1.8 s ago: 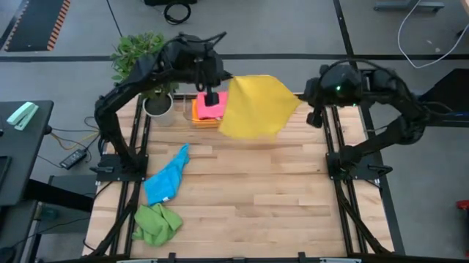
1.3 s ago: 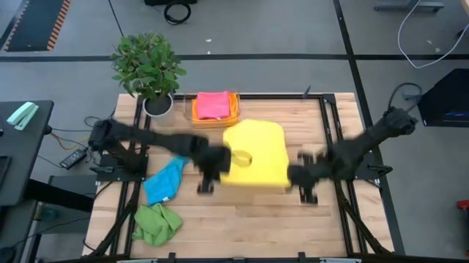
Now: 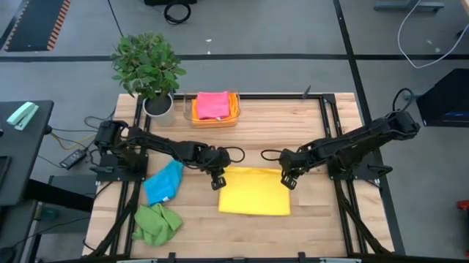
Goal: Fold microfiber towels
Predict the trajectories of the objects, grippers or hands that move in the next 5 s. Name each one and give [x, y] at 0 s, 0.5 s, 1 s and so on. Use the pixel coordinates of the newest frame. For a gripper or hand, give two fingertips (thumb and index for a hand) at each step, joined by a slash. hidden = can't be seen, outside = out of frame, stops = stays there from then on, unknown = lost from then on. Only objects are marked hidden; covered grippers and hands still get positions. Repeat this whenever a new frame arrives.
yellow microfiber towel: [254, 191] [254, 188] [251, 185] [250, 183] [249, 183] [250, 182] [252, 182] [255, 182] [259, 181] stops
robot's left gripper: [224, 172]/[224, 172] [224, 169]/[224, 169] [223, 164]/[223, 165] [220, 158]/[221, 160] [224, 173]/[224, 176] [221, 190]/[221, 191] [232, 186]/[232, 187] [233, 174]/[233, 175] [241, 191]/[241, 191] [248, 190]/[248, 191] [248, 192]/[247, 194]
robot's right gripper: [287, 174]/[287, 174] [286, 171]/[286, 171] [286, 171]/[286, 171] [283, 167]/[285, 165] [275, 179]/[278, 175] [275, 197]/[275, 196] [280, 164]/[280, 164] [279, 181]/[279, 180] [284, 163]/[284, 163] [277, 162]/[278, 162] [282, 183]/[282, 183]

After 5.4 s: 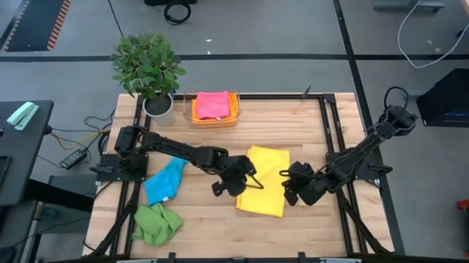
yellow microfiber towel: [263, 181] [264, 181] [264, 181] [264, 181] [263, 181] [260, 183] [255, 186] [252, 188] stops
robot's left gripper: [246, 188]/[242, 191] [243, 200]/[239, 201] [244, 201]/[241, 202] [242, 202]/[241, 202] [245, 194]/[244, 195] [234, 202]/[234, 202] [230, 207]/[230, 207] [228, 208]/[227, 209] [231, 180]/[230, 182] [235, 154]/[236, 155] [235, 151]/[240, 155]
robot's right gripper: [283, 184]/[283, 184] [282, 182]/[282, 182] [282, 182]/[282, 182] [282, 181]/[282, 181] [282, 181]/[282, 181] [283, 180]/[283, 180] [273, 200]/[273, 200] [271, 207]/[272, 207] [271, 207]/[271, 207] stops

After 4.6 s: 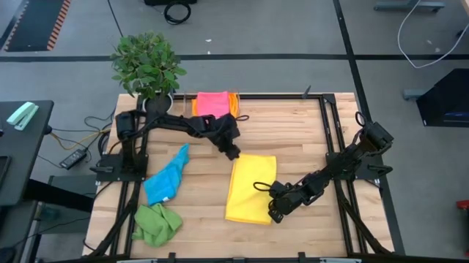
human hand on the left: outside outside outside outside [361, 26]/[357, 29] [367, 74]/[361, 75] [380, 126]/[375, 126] [407, 180]/[402, 178] outside outside outside
robot's left gripper: [237, 155]/[239, 157] [235, 150]/[241, 155] [236, 151]/[240, 155] [237, 156]/[237, 156] [231, 153]/[231, 153] [228, 152]/[229, 154] [228, 168]/[228, 175] [233, 197]/[233, 198] [224, 206]/[224, 207] [218, 202]/[218, 202] [226, 214]/[224, 217]
robot's right gripper: [270, 205]/[270, 205] [269, 204]/[269, 204] [268, 202]/[269, 202] [268, 202]/[268, 202] [269, 203]/[269, 203] [269, 202]/[269, 201] [268, 208]/[268, 207] [267, 216]/[267, 216] [272, 220]/[272, 220] [272, 225]/[272, 225] [267, 215]/[267, 215]

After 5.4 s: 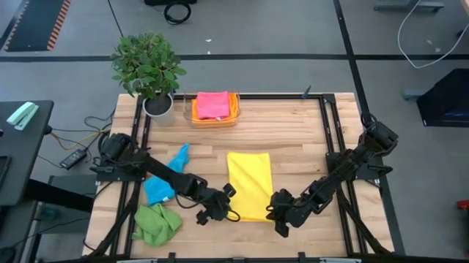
yellow microfiber towel: [250, 187] [250, 187] [250, 187] [250, 187] [248, 190] [245, 193] stops
robot's left gripper: [231, 208]/[226, 214] [230, 205]/[226, 209] [230, 206]/[226, 209] [229, 207]/[227, 208] [229, 207]/[229, 208] [225, 217]/[224, 217] [231, 219]/[229, 223] [227, 227]/[227, 228] [228, 230]/[227, 230] [227, 226]/[221, 233] [228, 223]/[222, 229]
robot's right gripper: [267, 217]/[267, 217] [267, 217]/[267, 217] [267, 217]/[267, 217] [266, 216]/[266, 216] [266, 215]/[266, 215] [267, 215]/[267, 215] [268, 220]/[268, 220] [269, 227]/[269, 227] [270, 231]/[270, 231] [271, 230]/[269, 223] [271, 231]/[268, 222]

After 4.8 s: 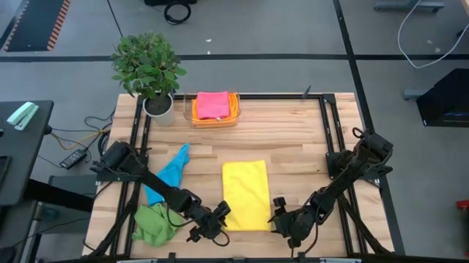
yellow microfiber towel: [246, 196] [246, 196] [245, 197] [245, 197] [248, 202] [241, 205] [240, 201] [239, 197] [238, 194] [237, 192] [235, 190]
robot's left gripper: [227, 226]/[219, 233] [228, 224]/[223, 228] [226, 225]/[224, 227] [225, 226]/[225, 226] [228, 233]/[228, 233] [231, 228]/[232, 228] [224, 201]/[224, 201] [222, 200]/[222, 200] [220, 196]/[220, 196] [219, 194]/[219, 195] [216, 190]/[216, 190]
robot's right gripper: [271, 231]/[268, 222] [271, 232]/[268, 223] [271, 234]/[267, 226] [268, 229]/[267, 226] [270, 230]/[270, 230] [262, 208]/[262, 208] [256, 181]/[256, 181] [252, 176]/[252, 176] [248, 172]/[248, 172] [251, 173]/[254, 167] [260, 190]/[260, 190]

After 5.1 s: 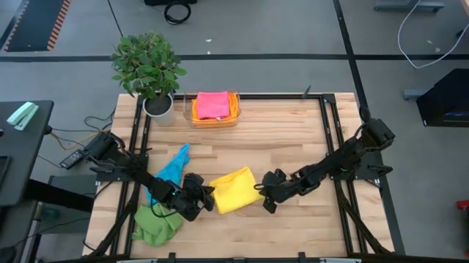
robot's left gripper: [215, 188]/[215, 188] [214, 184]/[214, 184] [209, 175]/[209, 175] [227, 188]/[227, 188] [223, 175]/[223, 175] [227, 183]/[228, 183] [221, 200]/[221, 200] [220, 203]/[220, 203] [222, 198]/[223, 201] [211, 199]/[218, 202] [208, 186]/[216, 187]
robot's right gripper: [260, 192]/[260, 192] [258, 196]/[258, 196] [258, 197]/[258, 196] [257, 196]/[257, 196] [258, 197]/[258, 197] [253, 180]/[253, 180] [253, 169]/[253, 169] [254, 170]/[254, 170] [252, 164]/[253, 164] [254, 179]/[259, 174] [254, 178]/[261, 173]

